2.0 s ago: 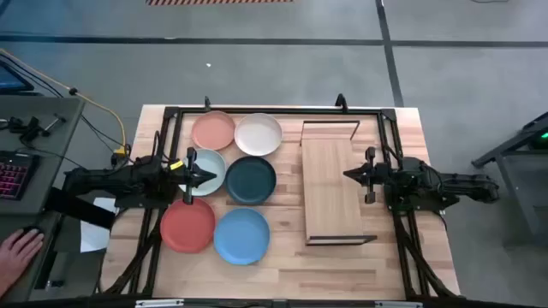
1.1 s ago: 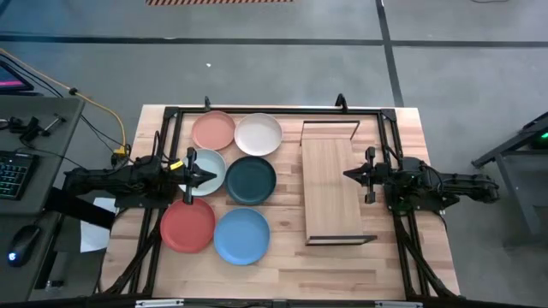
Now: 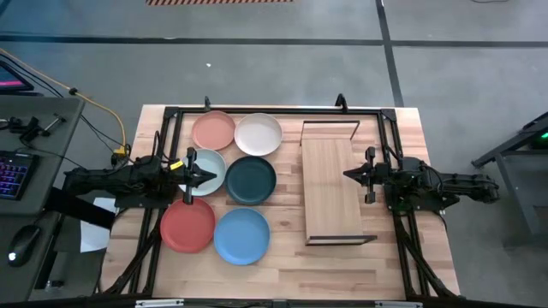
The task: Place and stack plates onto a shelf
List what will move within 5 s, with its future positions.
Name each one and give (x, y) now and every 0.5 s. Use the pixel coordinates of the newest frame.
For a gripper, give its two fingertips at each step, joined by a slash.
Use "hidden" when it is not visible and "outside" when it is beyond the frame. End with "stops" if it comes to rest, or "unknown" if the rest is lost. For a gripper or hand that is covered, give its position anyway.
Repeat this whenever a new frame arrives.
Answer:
robot's left gripper: (217, 177)/(217, 177) (217, 177)/(217, 177) (217, 177)/(217, 177) (217, 177)/(217, 177) (213, 171)/(213, 171) (211, 139)/(211, 139) (233, 149)/(233, 149) (227, 173)/(232, 175) (221, 194)/(230, 194) (226, 192)/(235, 191) (230, 189)/(232, 189)
robot's right gripper: (344, 173)/(344, 173) (344, 173)/(344, 173) (368, 140)/(368, 140) (354, 134)/(354, 134) (316, 129)/(316, 129) (315, 124)/(315, 124) (314, 128)/(314, 128) (314, 133)/(314, 133) stops

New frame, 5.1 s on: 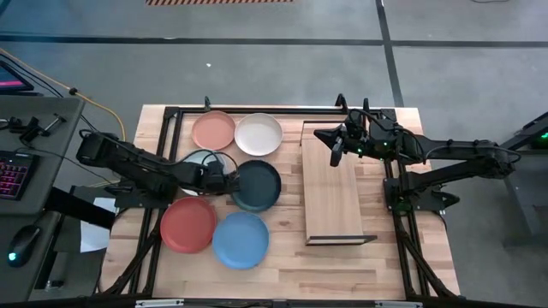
dark teal plate: (255, 186) (258, 164) (296, 170) (318, 166) (321, 161) (325, 164) (328, 165) (328, 165) (328, 165) (328, 164) (327, 160)
robot's left gripper: (231, 187)/(232, 187) (235, 166)/(235, 166) (274, 163)/(274, 163) (296, 164)/(296, 164) (300, 161)/(300, 161) (301, 157)/(303, 157) (301, 150)/(305, 151) (267, 141)/(269, 144) (241, 132)/(241, 136) stops
robot's right gripper: (315, 133)/(315, 133) (315, 130)/(315, 130) (323, 122)/(323, 122) (325, 118)/(325, 118) (325, 118)/(325, 118) (325, 119)/(325, 119) (325, 119)/(325, 119) (322, 131)/(322, 131) (332, 197)/(332, 197) (329, 196)/(329, 196) (332, 189)/(332, 189)

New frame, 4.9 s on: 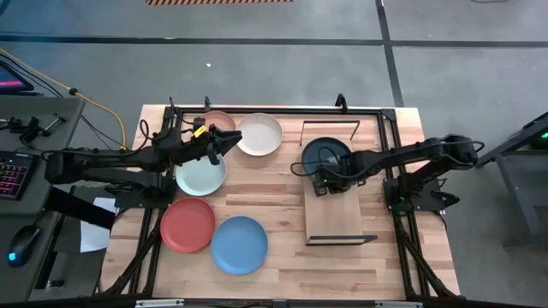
pink plate: (213, 130) (213, 130) (213, 130) (213, 130) (213, 130) (213, 130) (213, 130) (210, 129) (215, 129) (238, 134) (283, 161)
robot's left gripper: (241, 133)/(242, 136) (241, 133)/(242, 136) (232, 132)/(233, 135) (230, 134)/(231, 139) (232, 137)/(234, 142) (219, 140)/(224, 144) (224, 144)/(229, 148) (224, 146)/(226, 147) (220, 122)/(220, 122) (244, 151)/(244, 151) (274, 188)/(274, 188)
robot's right gripper: (332, 190)/(332, 190) (340, 187)/(340, 187) (357, 175)/(357, 175) (313, 159)/(313, 159) (307, 154)/(307, 154) (306, 154)/(306, 154) (306, 153)/(306, 153) (306, 153)/(306, 153) (307, 152)/(307, 152) (307, 149)/(307, 149) (312, 147)/(312, 147)

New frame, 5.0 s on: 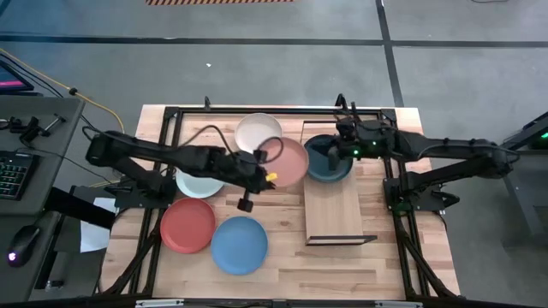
pink plate: (283, 161) (285, 172) (285, 177) (287, 176) (289, 174) (291, 177) (320, 194) (333, 204) (333, 207) (332, 210) (332, 212)
robot's left gripper: (274, 188)/(274, 188) (276, 198)/(276, 198) (275, 201)/(275, 201) (276, 201)/(276, 201) (277, 195)/(276, 198) (282, 170)/(279, 179) (248, 137)/(249, 146) (234, 125)/(236, 133) stops
robot's right gripper: (312, 147)/(312, 147) (321, 175)/(326, 172) (307, 171)/(313, 172) (306, 173)/(310, 174) (308, 174)/(308, 174) (310, 172)/(310, 172) (339, 183)/(339, 183) (354, 192)/(354, 192) (354, 198)/(355, 198) (352, 197)/(352, 197) (350, 198)/(354, 196)

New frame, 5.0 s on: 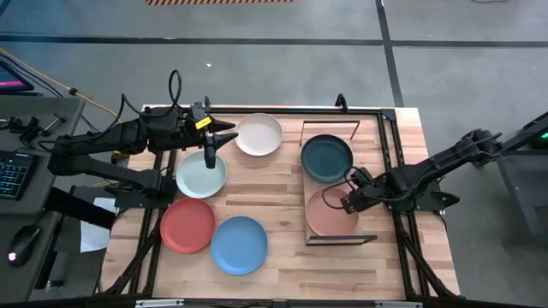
white plate: (258, 134) (258, 134) (258, 134) (258, 134) (258, 134) (258, 134) (258, 141) (258, 152) (259, 163) (294, 161) (324, 161)
robot's left gripper: (235, 125)/(238, 133) (230, 121)/(232, 129) (242, 142)/(243, 148) (242, 142)/(243, 148) (224, 126)/(229, 126) (232, 136)/(237, 136) (234, 142)/(239, 141) (237, 135)/(237, 135) (237, 156)/(237, 156) (278, 163)/(278, 163) (300, 149)/(300, 149)
robot's right gripper: (350, 198)/(354, 196) (346, 188)/(353, 185) (316, 160)/(320, 157) (310, 146)/(313, 143) (310, 145)/(314, 142) (310, 145)/(314, 142) (311, 144)/(315, 141) (311, 144)/(315, 141) (314, 131)/(316, 128) (328, 118)/(329, 114) (329, 118)/(329, 114)

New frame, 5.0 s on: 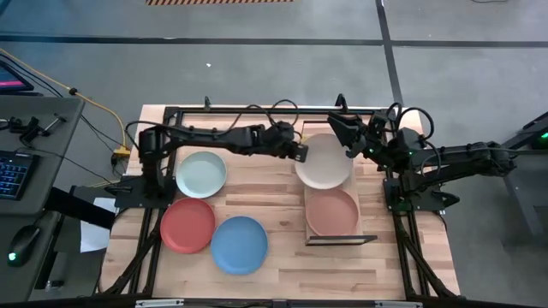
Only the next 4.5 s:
robot's left gripper: (300, 149)/(300, 149) (305, 149)/(305, 149) (305, 146)/(305, 146) (304, 148)/(306, 148) (305, 148)/(309, 149) (288, 149)/(290, 153) (243, 147)/(243, 153) (237, 143)/(238, 148) (217, 177)/(221, 181) (215, 189)/(220, 193)
robot's right gripper: (329, 118)/(329, 114) (328, 119)/(328, 115) (326, 120)/(327, 116) (326, 120)/(327, 116) (326, 120)/(327, 116) (324, 122)/(325, 118) (318, 133)/(320, 127) stops

